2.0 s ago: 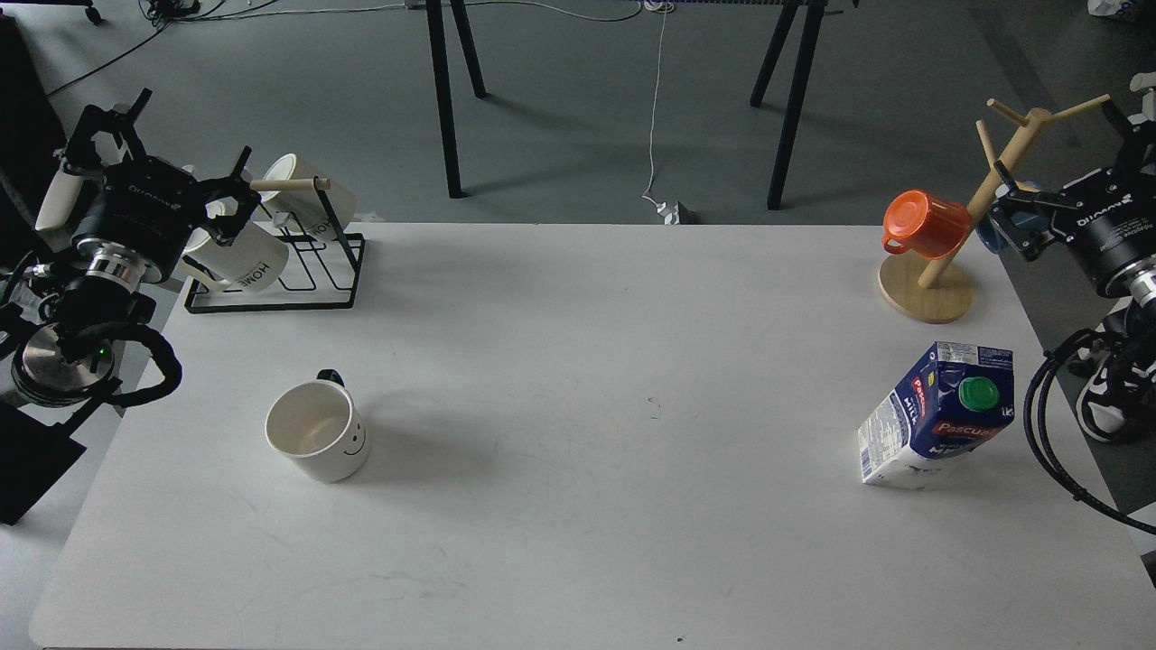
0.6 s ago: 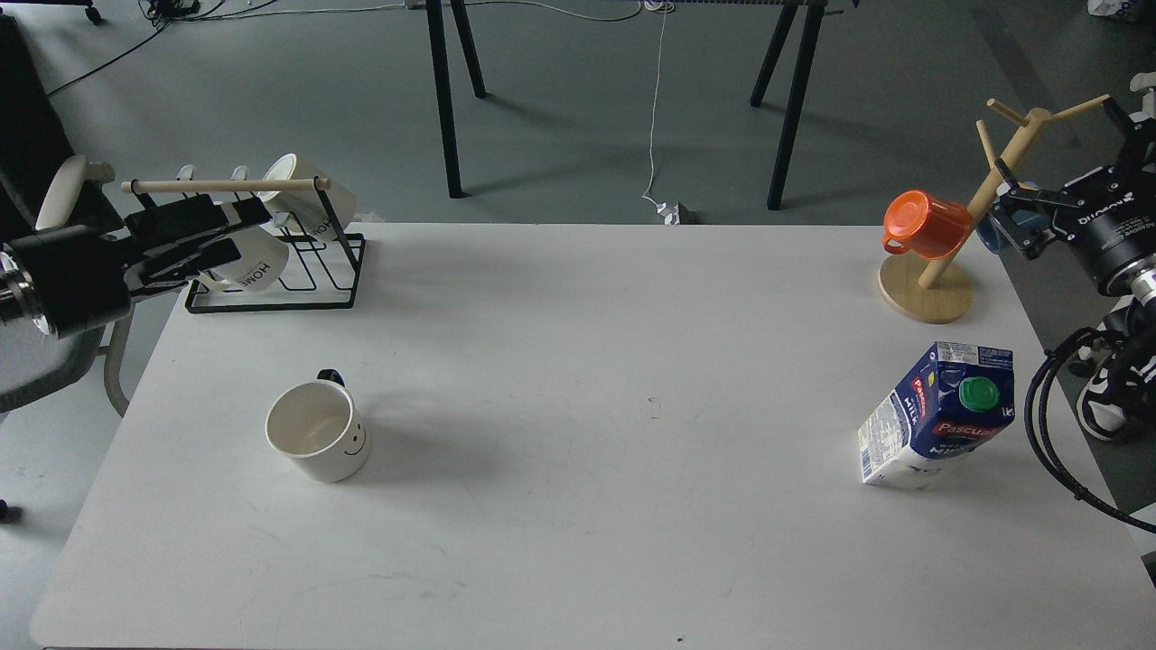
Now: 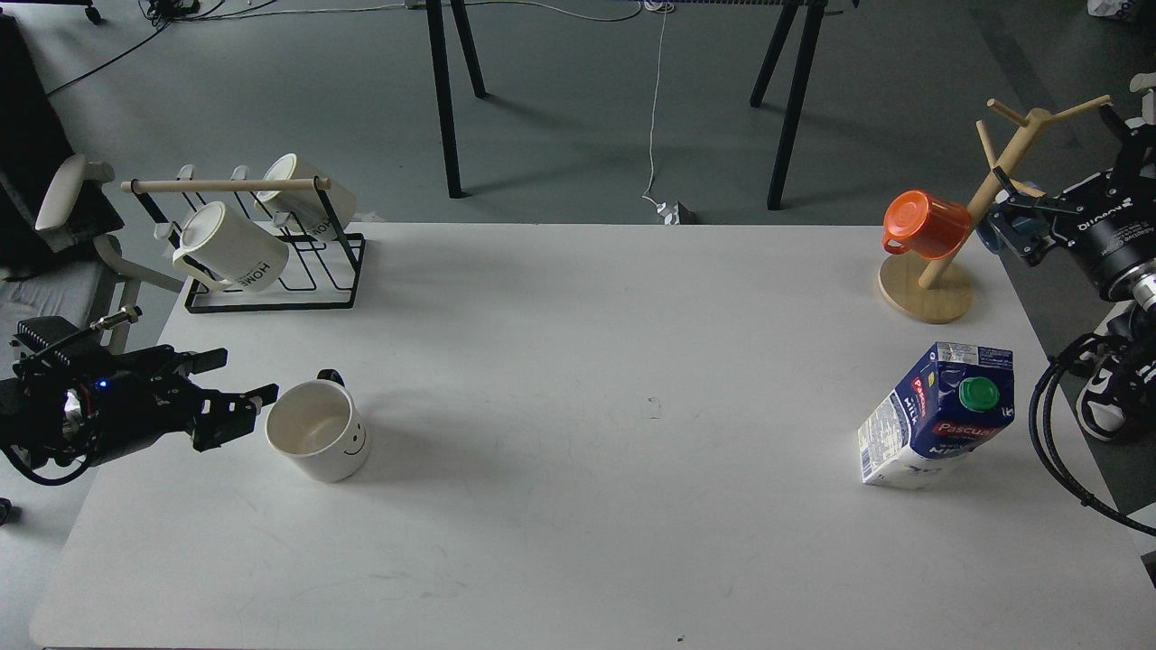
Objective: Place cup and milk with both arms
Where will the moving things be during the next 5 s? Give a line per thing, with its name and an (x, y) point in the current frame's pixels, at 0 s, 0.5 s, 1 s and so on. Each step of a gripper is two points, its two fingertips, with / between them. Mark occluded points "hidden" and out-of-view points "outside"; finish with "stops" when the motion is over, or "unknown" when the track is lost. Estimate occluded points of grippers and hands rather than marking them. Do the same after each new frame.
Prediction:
white smiley mug with black handle: (320, 430) (320, 430) (316, 428) (358, 421) (487, 392) (584, 439) (608, 463) stops
robot's left gripper: (264, 383)/(214, 353) (298, 412)/(268, 392) (278, 411)/(275, 409) (298, 399)/(298, 399) (471, 347)/(471, 347) (585, 402)/(585, 402) (612, 430)/(607, 420) (607, 439)/(596, 418) (618, 414)/(592, 369) (594, 147)/(553, 153) outside
robot's right gripper: (1094, 118)/(998, 174) (1093, 116)/(998, 173) (1094, 116)/(999, 173) (1099, 120)/(1003, 177) (1150, 113)/(1046, 170) outside/(1082, 180) outside/(1101, 171) outside/(1116, 162) outside/(1127, 159) outside outside

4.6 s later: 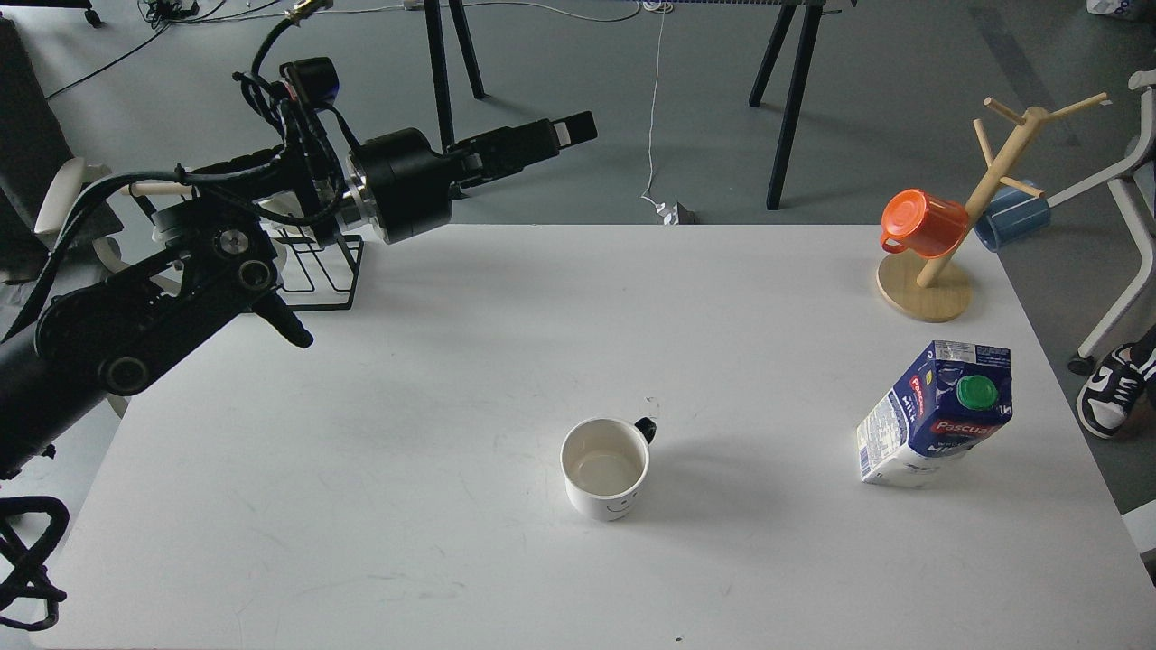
blue and white milk carton: (934, 415) (934, 415) (934, 415) (933, 414) (932, 410) (931, 411) (930, 412) (931, 412) (934, 412) (925, 401) (775, 406)
robot's left gripper: (576, 86)/(544, 114) outside outside/(283, 43) outside/(266, 41) outside/(243, 42) outside/(237, 45) outside/(229, 42) outside/(223, 43) outside/(228, 49) outside/(220, 50) outside/(201, 52)
robot's right gripper: outside outside/(1149, 281) outside/(1066, 473) (994, 501)/(907, 520) (978, 436)/(892, 459) (978, 445)/(893, 469) (987, 443)/(901, 467) (996, 424)/(908, 448) (980, 408)/(900, 428) (954, 391)/(896, 405) (824, 386)/(770, 405)

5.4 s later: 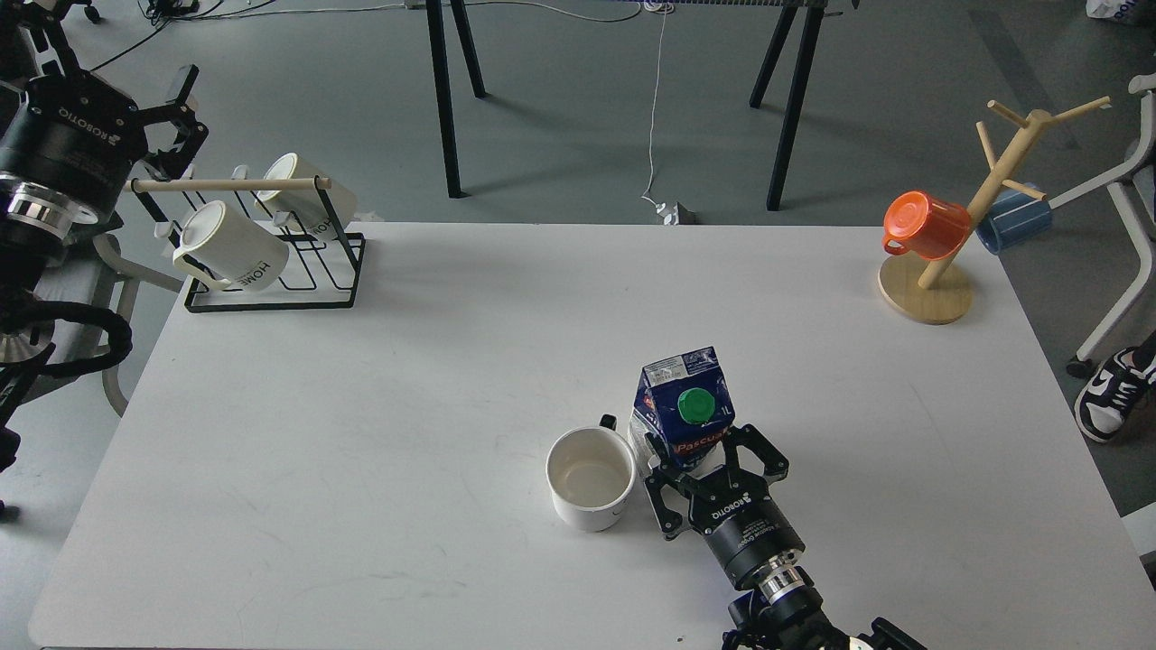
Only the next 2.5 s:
robot's left gripper: outside/(199, 66) outside/(201, 75) outside/(186, 65) outside/(187, 63) outside/(185, 67) (167, 43)/(261, 110)
robot's right gripper: (697, 412)/(647, 438) (714, 413)/(646, 449) (712, 433)/(643, 469) (718, 467)/(648, 505) (952, 391)/(871, 433) (1072, 100)/(962, 166)

